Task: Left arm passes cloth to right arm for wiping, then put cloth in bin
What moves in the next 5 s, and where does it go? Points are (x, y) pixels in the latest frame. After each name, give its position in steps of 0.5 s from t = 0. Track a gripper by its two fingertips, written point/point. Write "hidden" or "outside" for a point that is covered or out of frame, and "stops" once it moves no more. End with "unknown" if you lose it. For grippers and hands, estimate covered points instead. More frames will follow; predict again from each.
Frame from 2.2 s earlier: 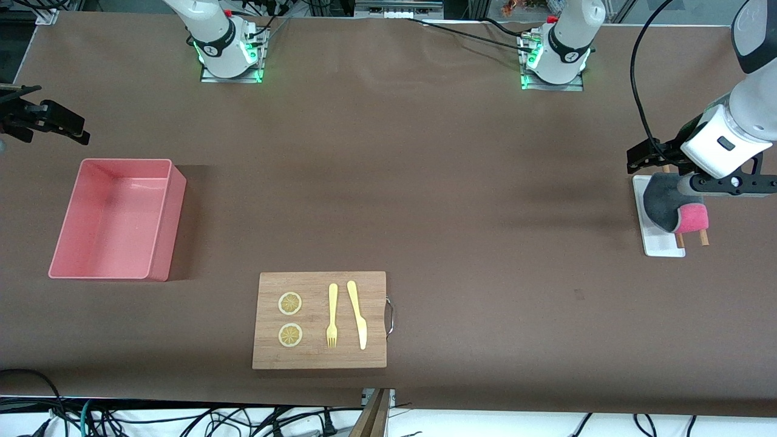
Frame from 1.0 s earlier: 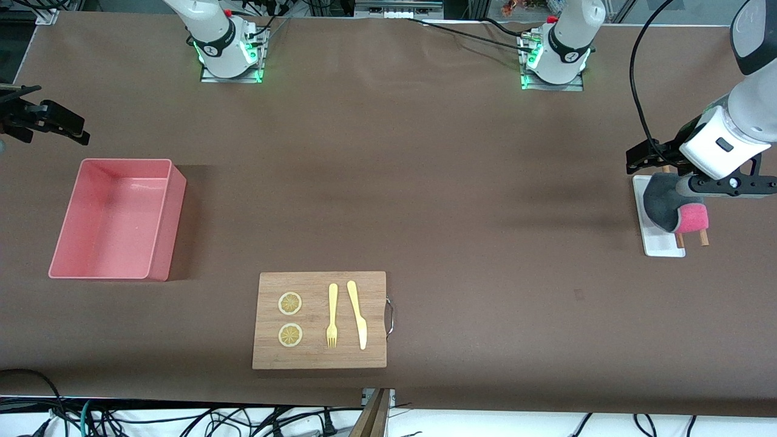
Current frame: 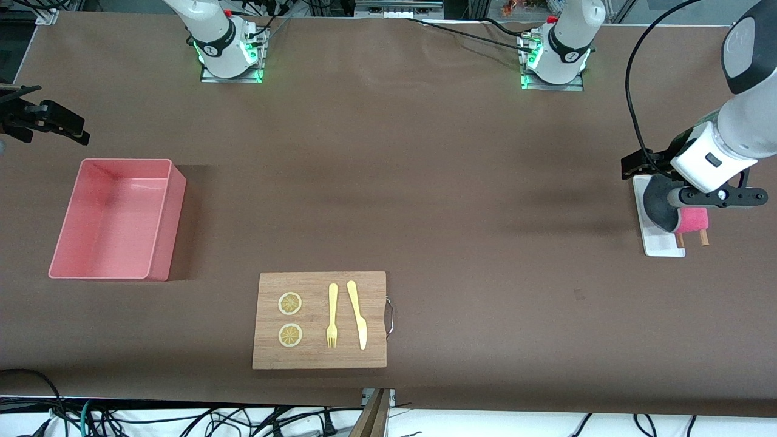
grey and pink cloth: (673, 203) (673, 203) hidden (673, 203) (674, 203) (677, 203) (679, 203) (643, 239) (568, 214) (474, 198) (425, 199)
robot's left gripper: (625, 175)/(671, 176) (640, 186)/(688, 186) (658, 201)/(705, 205) (669, 217)/(712, 226) (684, 222)/(719, 229) (705, 225)/(706, 226) (711, 225)/(712, 225) (681, 203)/(682, 203) (592, 186)/(593, 186) (489, 162)/(490, 162) (438, 173)/(438, 172)
robot's right gripper: (33, 138)/(85, 140) (33, 138)/(85, 141) (32, 139)/(84, 141) (33, 139)/(85, 141) (33, 139)/(85, 141) (33, 139)/(85, 141) (33, 139)/(85, 141) (30, 144)/(82, 146) (47, 157)/(97, 159) (131, 192)/(169, 197) (206, 200)/(238, 217)

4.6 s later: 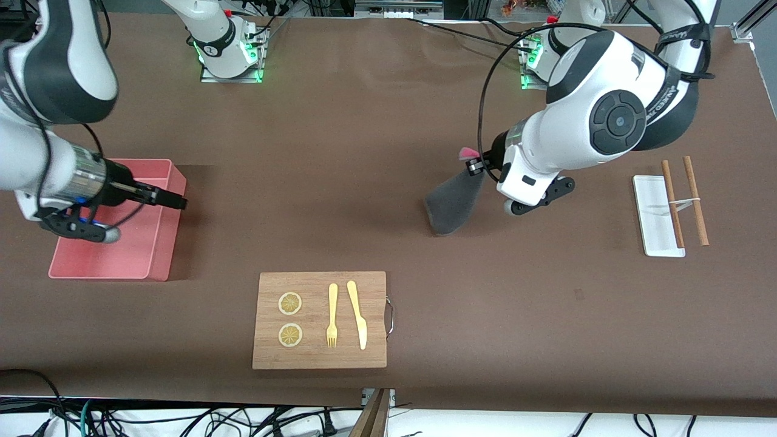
grey and pink cloth: (454, 198) (418, 200) (382, 201) (374, 203) (372, 204) (372, 209) (372, 211) (373, 209) (374, 207) (371, 204) (361, 203)
robot's left gripper: (477, 163)/(477, 162) (427, 175)/(427, 175) (378, 172)/(378, 171) (364, 176)/(364, 175) (362, 182)/(362, 181) (361, 182)/(361, 182) (361, 183)/(361, 182) (361, 183)/(361, 182) (361, 183)/(361, 182) (371, 200)/(375, 179) (422, 206)/(439, 167)
robot's right gripper: (146, 195)/(182, 204) (219, 201)/(250, 219) (273, 198)/(299, 221) (301, 196)/(322, 221) (320, 196)/(338, 222) (331, 201)/(347, 227) (338, 203)/(353, 228) (350, 209)/(358, 223) (355, 216)/(355, 216) (356, 215)/(356, 215) (357, 186)/(357, 186)

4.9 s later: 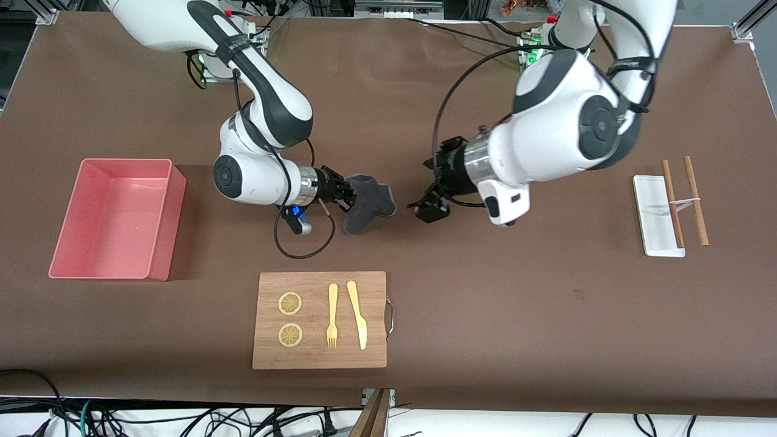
grey and pink cloth: (368, 203) (338, 206) (307, 209) (303, 211) (299, 214) (295, 217) (332, 213) (348, 210) (316, 216) (273, 222) (209, 204)
robot's left gripper: (408, 206)/(422, 167) (455, 195)/(485, 167) (494, 200)/(535, 191) (545, 198)/(591, 203) (601, 182)/(650, 195) (632, 178)/(684, 186) (634, 169)/(682, 176) (629, 162)/(676, 169) stops
robot's right gripper: (357, 192)/(357, 192) (340, 185)/(340, 185) (278, 205)/(278, 205) (230, 208)/(230, 208) (230, 214)/(230, 214) (285, 216)/(285, 216) (338, 210)/(338, 210) (345, 211)/(345, 211) (285, 223)/(285, 223) (237, 226)/(237, 226) (188, 199)/(188, 199)

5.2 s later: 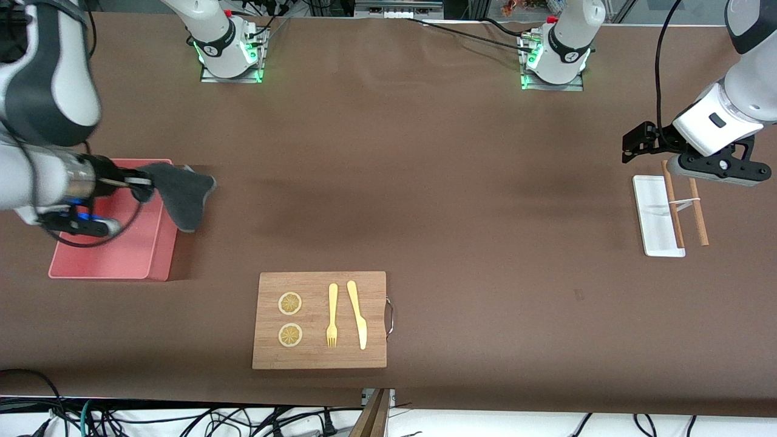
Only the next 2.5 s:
grey and pink cloth: (181, 193) (104, 185) (124, 198) (128, 212) (130, 221) (130, 221)
robot's right gripper: (153, 178)/(154, 178) (73, 163)/(73, 163) (94, 186)/(94, 186) (109, 206)/(112, 206) (77, 200)/(107, 199) (59, 180)/(103, 172)

